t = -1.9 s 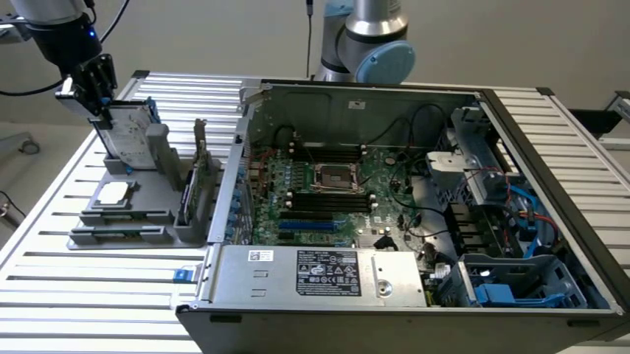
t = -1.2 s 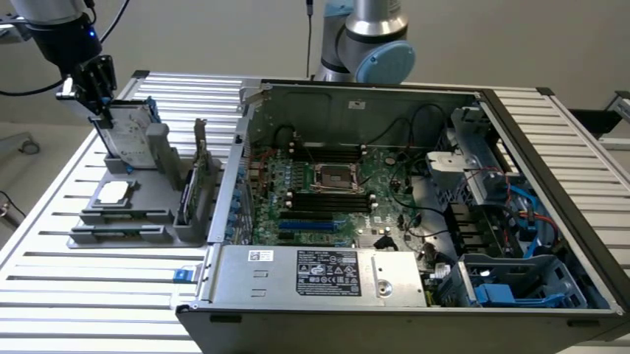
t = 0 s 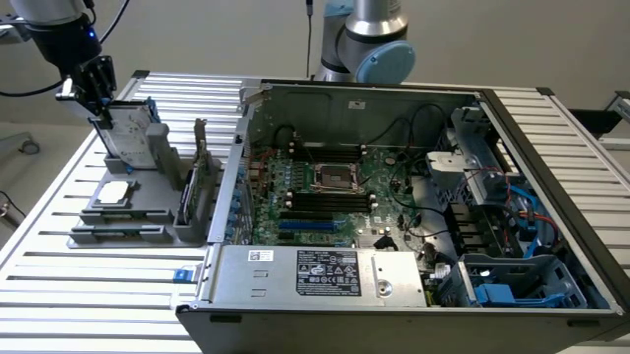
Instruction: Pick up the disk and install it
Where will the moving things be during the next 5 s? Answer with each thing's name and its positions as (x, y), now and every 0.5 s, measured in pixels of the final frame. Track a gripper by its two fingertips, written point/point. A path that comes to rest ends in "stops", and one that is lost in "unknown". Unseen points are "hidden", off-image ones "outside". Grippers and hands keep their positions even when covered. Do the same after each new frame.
hard disk in blue caddy: (133, 137) (133, 137) (133, 137) (133, 137) (133, 137) (133, 137) (133, 136) (132, 135) (131, 132) (126, 122) (122, 113)
gripper: (115, 123)/(110, 131) (115, 123)/(110, 131) (115, 123)/(110, 131) (115, 123)/(110, 132) (115, 124)/(110, 132) (115, 124)/(110, 132) (115, 124)/(110, 132) (114, 123)/(110, 131) (112, 119)/(107, 128) (109, 113)/(104, 121) (103, 102)/(98, 111)

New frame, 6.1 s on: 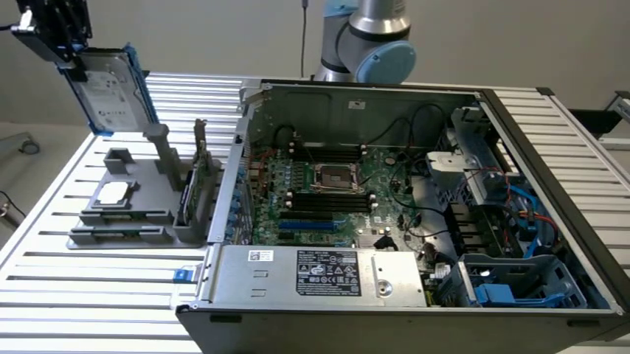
hard disk in blue caddy: (111, 91) (108, 79) (105, 66) (105, 54) (115, 47) (126, 39) (138, 31) (155, 28) (170, 29) (184, 31) (200, 34)
gripper: (90, 76)/(84, 84) (83, 63)/(77, 71) (79, 49)/(72, 57) (82, 37)/(75, 44) (90, 26)/(83, 33) (102, 16)/(95, 24) (116, 8)/(110, 16) (132, 5)/(127, 13) (147, 8)/(142, 16) (162, 12)/(157, 20) (178, 15)/(174, 23)

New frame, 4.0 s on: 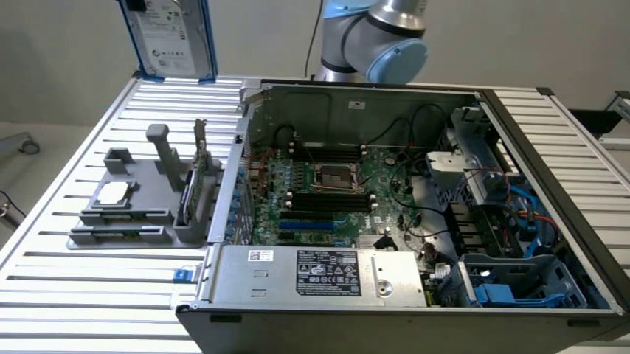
hard disk in blue caddy: (170, 29) (184, 31) (200, 34) (218, 36) (234, 40) (247, 43) (260, 47) (272, 52) (285, 58) (300, 63) (321, 68)
gripper: (147, 8)/(142, 16) (162, 12)/(157, 20) (178, 15)/(174, 23) (194, 17)/(191, 25) (211, 19)/(208, 28) (226, 23)/(224, 32) (238, 28)/(236, 38) (250, 34)/(248, 44) (262, 40)/(261, 51) (278, 45)/(277, 56) (295, 49)/(296, 60)

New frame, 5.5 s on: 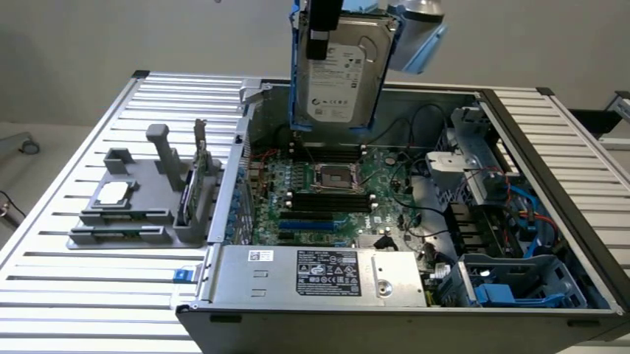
hard disk in blue caddy: (342, 73) (361, 79) (378, 83) (403, 88) (425, 93) (443, 100) (460, 107) (469, 113) (478, 120) (484, 126) (490, 132)
gripper: (314, 54)/(315, 65) (333, 59)/(335, 70) (353, 64)/(356, 76) (374, 69)/(377, 81) (396, 74)/(400, 87) (417, 80)/(422, 94) (430, 87)/(437, 101) (440, 94)/(447, 108) (446, 101)/(453, 116) (450, 108)/(457, 124) (454, 113)/(461, 130)

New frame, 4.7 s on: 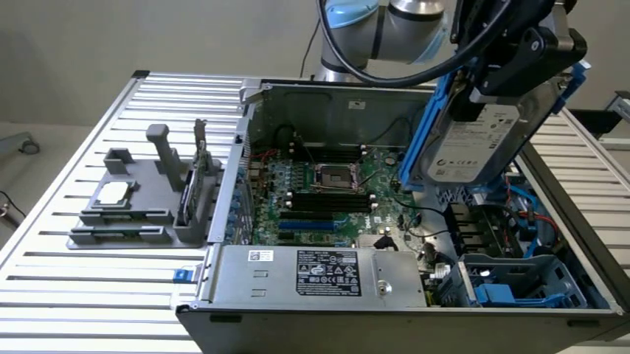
hard disk in blue caddy: (486, 129) (492, 133) (497, 135) (503, 138) (509, 142) (515, 146) (520, 151) (526, 156) (532, 161) (541, 167) (551, 174)
gripper: (451, 110)/(459, 127) (455, 114)/(463, 131) (460, 116)/(468, 133) (464, 117)/(472, 135) (468, 121)/(476, 140) (472, 126)/(480, 145) (476, 130)/(485, 150) (483, 135)/(492, 155) (491, 140)/(500, 161) (499, 145)/(509, 167) (510, 151)/(521, 174)

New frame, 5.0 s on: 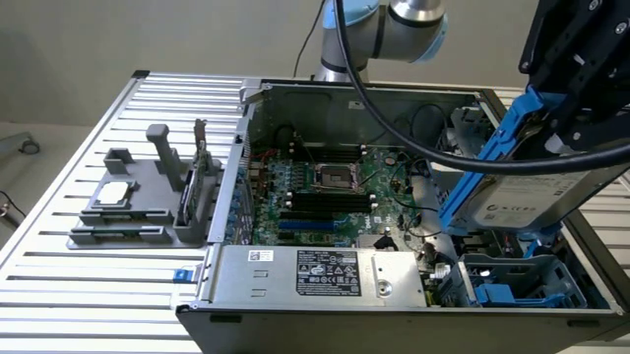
hard disk in blue caddy: (551, 174) (569, 185) (583, 195) (590, 205) (588, 216) (586, 221) (583, 225) (581, 229) (578, 232) stops
gripper: (510, 151)/(521, 174) (529, 157)/(541, 180) (548, 167)/(561, 190) (554, 179)/(567, 202) (551, 190)/(563, 214) (546, 198)/(558, 222) (543, 204)/(555, 227) stops

